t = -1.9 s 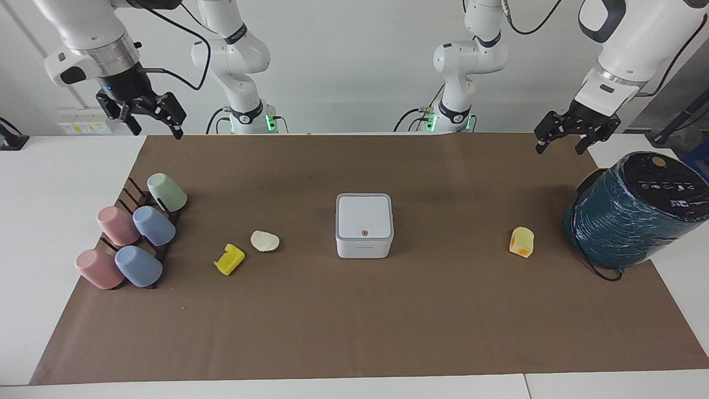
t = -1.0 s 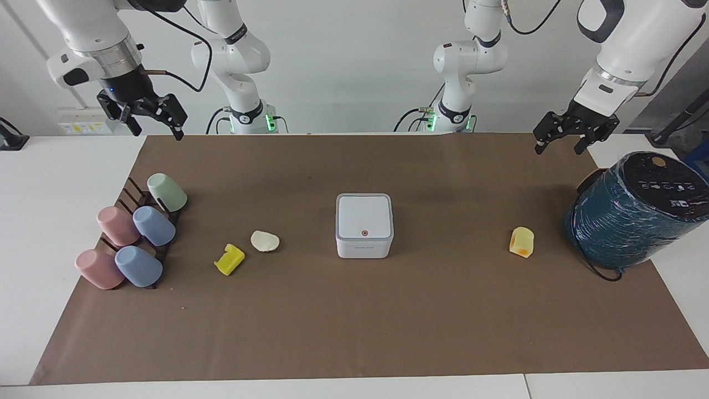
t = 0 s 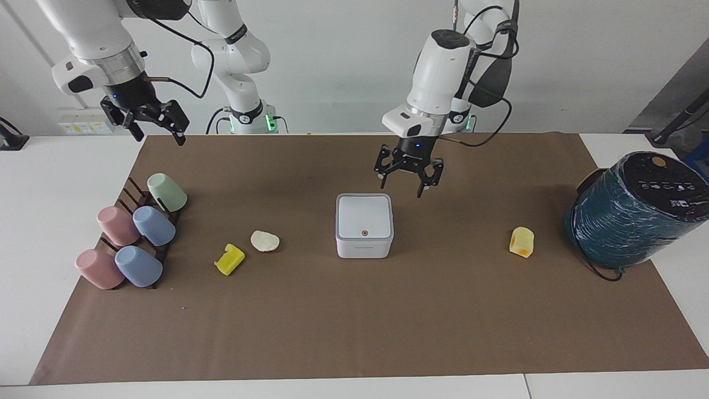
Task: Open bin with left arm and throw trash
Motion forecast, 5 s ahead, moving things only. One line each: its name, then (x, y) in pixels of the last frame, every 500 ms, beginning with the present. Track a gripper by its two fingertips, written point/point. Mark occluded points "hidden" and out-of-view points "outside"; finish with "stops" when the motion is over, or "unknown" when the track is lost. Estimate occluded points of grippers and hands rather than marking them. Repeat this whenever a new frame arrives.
off-white scrap: (265, 241) (265, 241) (265, 241) (265, 241) (265, 241) (270, 241) (274, 235) (315, 224) (352, 218) (358, 228) (359, 231)
robot's left gripper: (374, 195)/(407, 203) (368, 224)/(372, 225) (365, 232)/(366, 232) (385, 196)/(385, 196) (419, 179)/(419, 179) (453, 194)/(471, 193) (498, 186)/(531, 187) (539, 175)/(576, 174) (556, 173)/(595, 172) (558, 208)/(594, 205) (536, 243)/(568, 240)
robot's right gripper: (143, 141)/(181, 145) (187, 184)/(223, 185) (225, 229)/(258, 228) (240, 238)/(269, 237) (242, 237)/(271, 236) (260, 239)/(269, 239) (272, 226)/(275, 226) (326, 215)/(328, 215) (359, 213)/(361, 214) (352, 213)/(370, 215) (293, 226)/(325, 230)

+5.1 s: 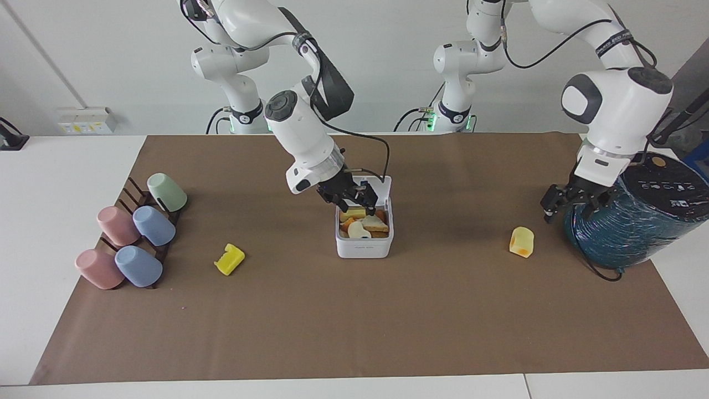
bright yellow scrap: (229, 259) (229, 259) (229, 259) (230, 258) (229, 267) (231, 262) (238, 252) (258, 239) (283, 228) (327, 213) (359, 214)
pale yellow-orange scrap: (522, 242) (522, 242) (524, 244) (519, 226) (445, 218) (390, 207) (380, 205) (361, 213) (356, 216) stops
robot's left gripper: (532, 246)/(564, 243) (515, 248)/(547, 251) (525, 252)/(532, 252) (527, 234)/(529, 234) (451, 223)/(454, 223) (390, 210)/(393, 211) (363, 206)/(382, 212) (353, 200)/(387, 211) (381, 208)/(415, 215) (449, 199)/(483, 197) (510, 184)/(545, 183)
robot's right gripper: (273, 234)/(305, 236) (217, 261)/(250, 246) (220, 272)/(247, 253) (219, 270)/(246, 251) (226, 266)/(237, 258) (237, 254)/(238, 254) (251, 242)/(252, 242) (273, 232)/(273, 232) (312, 218)/(313, 218) (360, 196)/(361, 196) (366, 204)/(371, 204)

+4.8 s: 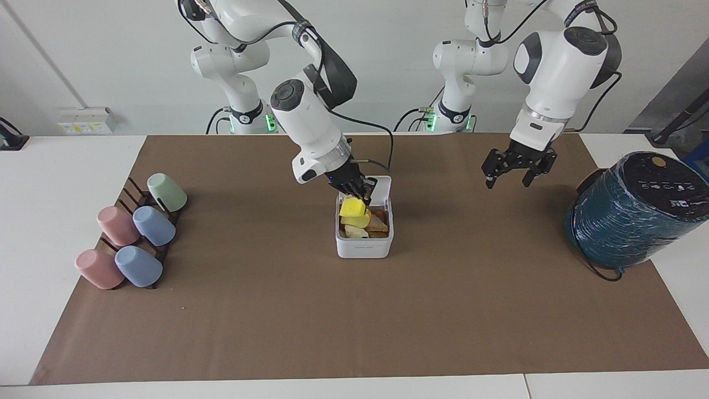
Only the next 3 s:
bright yellow scrap: (352, 207) (371, 225) stops
robot's left gripper: (489, 188)/(523, 186) (541, 167)/(579, 166) (541, 155)/(579, 154) stops
robot's right gripper: (365, 203)/(368, 204) (364, 202)/(376, 204) (321, 209)/(352, 213) (221, 202)/(258, 208) (161, 164)/(199, 170) (144, 131)/(183, 137) (147, 132)/(187, 137)

